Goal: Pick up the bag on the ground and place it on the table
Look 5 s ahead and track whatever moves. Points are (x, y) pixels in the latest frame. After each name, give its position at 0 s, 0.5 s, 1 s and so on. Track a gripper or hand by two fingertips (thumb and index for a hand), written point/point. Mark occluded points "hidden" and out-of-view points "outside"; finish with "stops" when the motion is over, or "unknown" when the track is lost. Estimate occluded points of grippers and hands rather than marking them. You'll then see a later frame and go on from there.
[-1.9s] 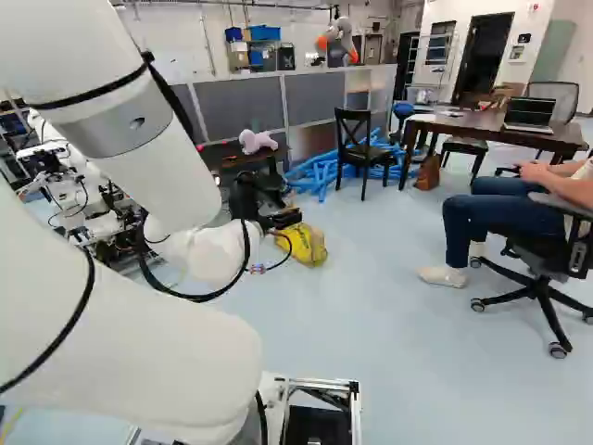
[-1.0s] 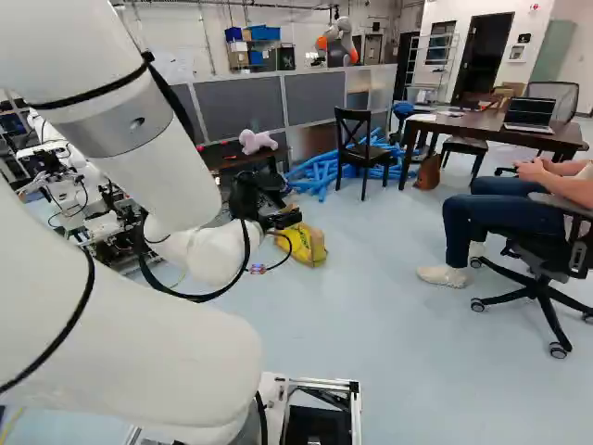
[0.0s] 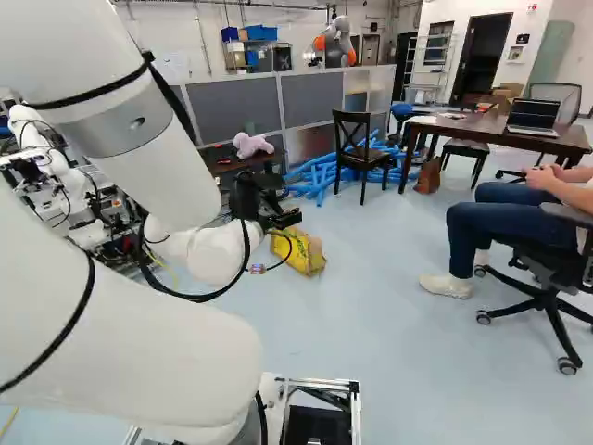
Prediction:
yellow and tan tote bag: (296, 250) (294, 258) (291, 267) (298, 280) (301, 295) (299, 306) (296, 313) (294, 317) stops
human hand on the left: (532, 170)/(525, 172) (539, 177)/(534, 180) (556, 189)/(549, 191) outside outside outside outside outside outside outside outside
human hand on the right: (546, 166)/(539, 169) (557, 173)/(550, 176) (576, 185)/(569, 188) outside outside outside outside outside outside outside outside
robot's right gripper: (256, 210)/(297, 211) (256, 210)/(297, 211) (256, 210)/(297, 211) (256, 210)/(297, 211) (256, 210)/(297, 211) (256, 210)/(297, 211) (257, 209)/(298, 210) (261, 206)/(301, 207) (268, 213)/(305, 215) (271, 222)/(306, 223) (273, 230)/(305, 230)

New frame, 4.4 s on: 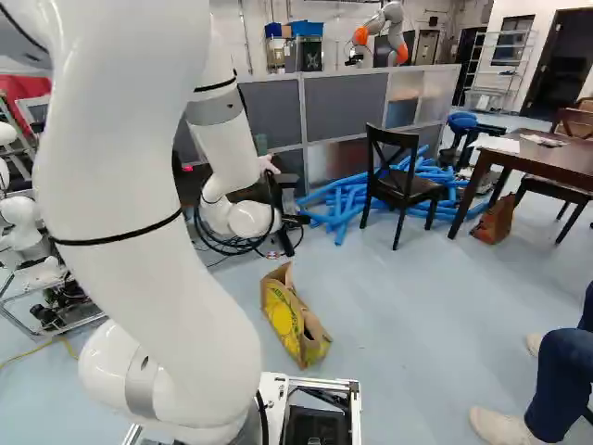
robot's right gripper: (271, 220)/(306, 221) (272, 228)/(305, 228) (274, 236)/(306, 235) (275, 243)/(305, 241) (265, 257)/(295, 252) (256, 270)/(285, 262) (261, 281)/(290, 273) (266, 288)/(295, 282) (267, 294)/(295, 287) (268, 299)/(295, 291) (273, 304)/(299, 297)

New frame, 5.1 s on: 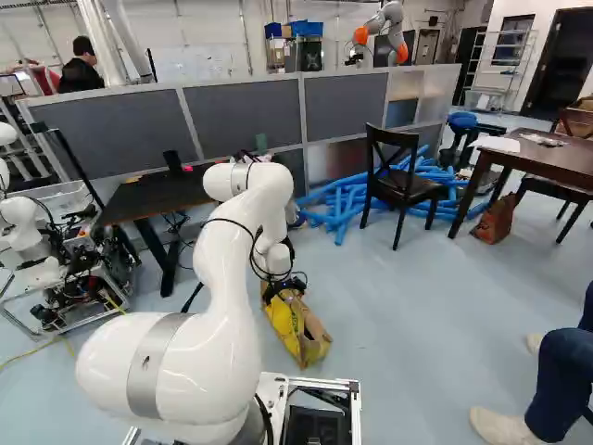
yellow and tan tote bag: (294, 317) (294, 317) (294, 317) (294, 318) (293, 319) (291, 318) (288, 316) (286, 315) (285, 313) stops
robot's right gripper: (274, 305)/(301, 298) (277, 311)/(302, 301) (279, 318)/(301, 303) (280, 322)/(301, 307) (289, 318)/(293, 315) (290, 314)/(291, 313) (288, 310)/(289, 309) (286, 309)/(286, 308) (282, 306)/(283, 305) stops

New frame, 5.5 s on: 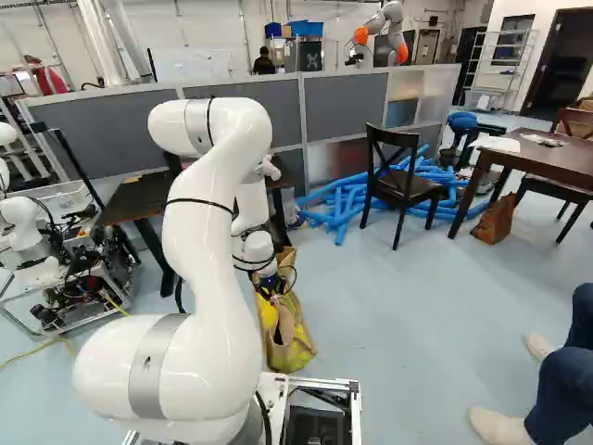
yellow and tan tote bag: (283, 311) (282, 311) (281, 308) (280, 304) (278, 300) (276, 295) (274, 287) (272, 274) (271, 265) (267, 258) (264, 250)
robot's right gripper: (278, 305)/(279, 305) (277, 305)/(278, 305) (278, 298)/(279, 298) (276, 293)/(277, 293) (273, 289)/(274, 289) (271, 284)/(272, 284) (270, 275)/(271, 275) (270, 263)/(271, 263) (268, 255)/(269, 255) (265, 248)/(266, 248) (263, 238)/(264, 238)

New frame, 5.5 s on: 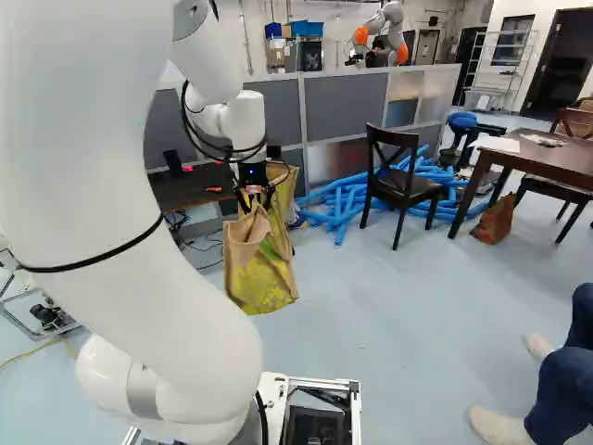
yellow and tan tote bag: (261, 243) (255, 236) (250, 228) (251, 215) (251, 200) (248, 193) stops
robot's right gripper: (259, 230)/(261, 230) (253, 224)/(254, 224) (250, 214)/(251, 214) (251, 200)/(253, 200) (251, 186)/(252, 186) (248, 176)/(250, 176) stops

